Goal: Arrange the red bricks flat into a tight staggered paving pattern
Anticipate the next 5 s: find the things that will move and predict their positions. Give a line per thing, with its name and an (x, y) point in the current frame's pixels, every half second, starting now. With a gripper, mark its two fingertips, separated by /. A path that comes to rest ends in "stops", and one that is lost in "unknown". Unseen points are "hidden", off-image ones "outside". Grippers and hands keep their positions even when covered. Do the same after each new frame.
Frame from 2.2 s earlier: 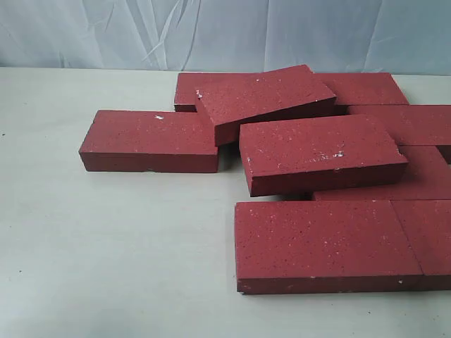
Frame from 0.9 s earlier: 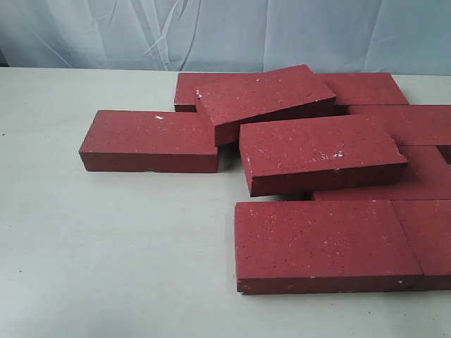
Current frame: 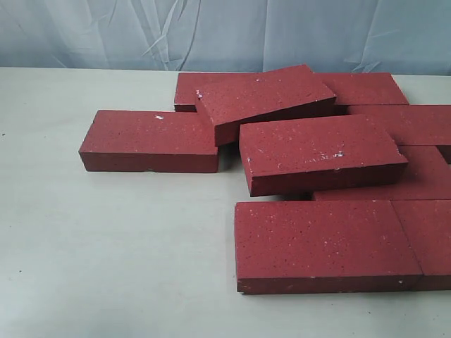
red brick: (322, 154) (322, 154) (322, 154) (322, 154) (322, 154) (322, 154) (315, 154) (304, 155) (283, 157) (267, 159) (242, 166)
robot's right gripper: outside outside outside outside (429, 120)/(429, 120) (400, 137)/(400, 137) (394, 142)/(394, 142) (370, 144)/(370, 144) (348, 149)/(348, 149) (342, 151)/(342, 151) (313, 156)/(313, 156)

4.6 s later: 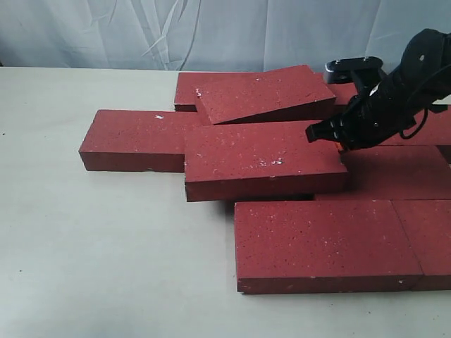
red brick: (264, 160) (236, 168) (212, 170) (167, 190) (156, 195) (156, 195) (150, 195) (133, 194) (127, 194) stops
robot's right gripper: (334, 152)/(334, 152) (311, 156)/(311, 156) (294, 160)/(294, 160) (247, 170)/(247, 170) (258, 160)/(258, 160) (274, 166)/(274, 166) (232, 195)/(232, 195) (213, 196)/(213, 196) (283, 133)/(283, 133) (301, 127)/(301, 127) (302, 125)/(302, 125)

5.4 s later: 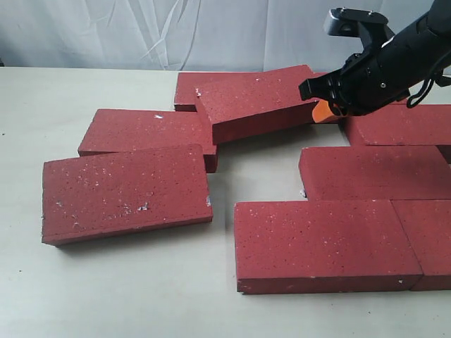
red brick: (127, 194) (127, 194) (127, 194) (127, 194) (127, 194) (127, 194) (126, 199) (123, 214) stops
robot's left gripper: outside outside outside outside (89, 42)/(90, 42) (167, 110)/(167, 110) (162, 144)/(163, 144) (157, 164)/(157, 164) (189, 143)/(189, 143) (169, 114)/(169, 114) (143, 97)/(143, 97)
robot's right gripper: (315, 120)/(315, 120) (316, 118)/(316, 118) (315, 119)/(315, 119) (311, 130)/(311, 130) (311, 129)/(311, 129) (310, 128)/(310, 128) (306, 127)/(306, 127) (306, 127)/(306, 127) (306, 127)/(306, 127) (327, 146)/(327, 146) (329, 146)/(329, 146)

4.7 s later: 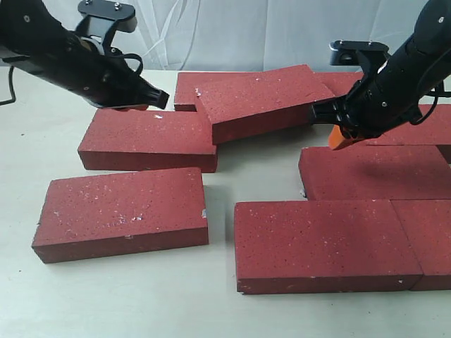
red brick: (123, 214) (123, 214) (123, 214) (123, 214) (115, 220) (110, 244) (106, 258) stops
red brick: (150, 141) (150, 141) (149, 143) (148, 146) (137, 158) (134, 181) (133, 195) stops
red brick: (264, 104) (264, 104) (264, 104) (264, 104) (264, 104) (264, 109) (264, 113) (264, 113) (264, 113) (264, 113) (258, 114)
robot's left gripper: (148, 104)/(148, 104) (152, 122)/(152, 122) (148, 113)/(149, 113) (157, 129)/(157, 129) (141, 147)/(141, 147) (139, 170)/(139, 170) (148, 160)/(148, 160) (158, 134)/(158, 134) (176, 119)/(176, 119) (191, 124)/(191, 124) (194, 118)/(194, 118)
robot's right gripper: (332, 147)/(332, 147) (326, 144)/(326, 144) (326, 144)/(326, 144) (326, 144)/(326, 144) (324, 143)/(324, 143) (323, 147)/(323, 147) (324, 139)/(324, 139) (362, 84)/(362, 84) (352, 74)/(352, 74) (343, 93)/(343, 93) (319, 110)/(319, 110)

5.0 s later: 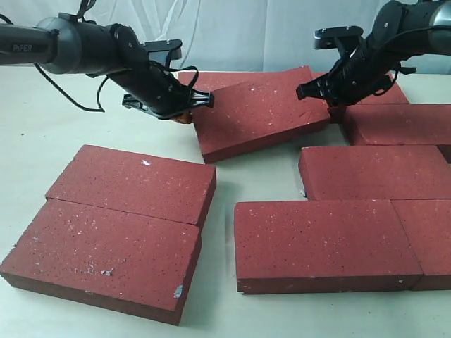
red brick: (258, 114) (237, 115) (240, 124) (241, 130) (242, 136) stops
robot's left gripper: (194, 118)/(194, 118) (170, 116)/(170, 116) (175, 119)/(175, 119) (166, 119)/(167, 119) (144, 118)/(144, 118) (117, 116)/(117, 116) (120, 113)/(120, 113) (124, 121)/(124, 121) (125, 121)/(125, 121) (135, 134)/(135, 133) (153, 126)/(153, 126)
robot's right gripper: (319, 110)/(319, 110) (303, 114)/(303, 114) (305, 131)/(305, 131) (320, 131)/(320, 131) (343, 120)/(343, 120) (358, 136)/(358, 136) (347, 129)/(347, 129) (345, 129)/(345, 129) stops

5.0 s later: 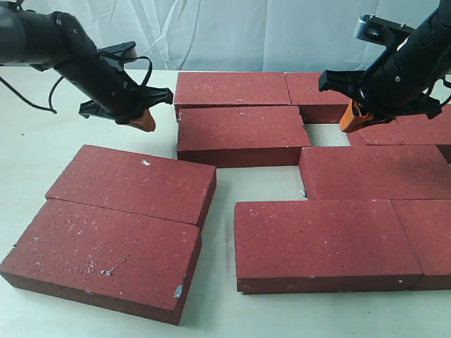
red brick: (242, 136) (247, 136) (268, 135) (285, 134) (294, 134) stops
robot's left gripper: (153, 126)/(153, 126) (180, 133)/(181, 133) (200, 128)/(200, 128) (220, 127)/(220, 127) (231, 126)/(231, 126) (226, 133)/(226, 133) (180, 119)/(180, 119) (133, 103)/(134, 103) (124, 145)/(125, 145) (121, 161)/(121, 161) (148, 179)/(148, 179)
robot's right gripper: (343, 129)/(343, 129) (343, 129)/(343, 129) (342, 128)/(342, 128) (342, 128)/(342, 128) (342, 128)/(342, 128) (344, 125)/(344, 125) (342, 122)/(342, 122) (319, 113)/(319, 113) (317, 118)/(317, 118) stops

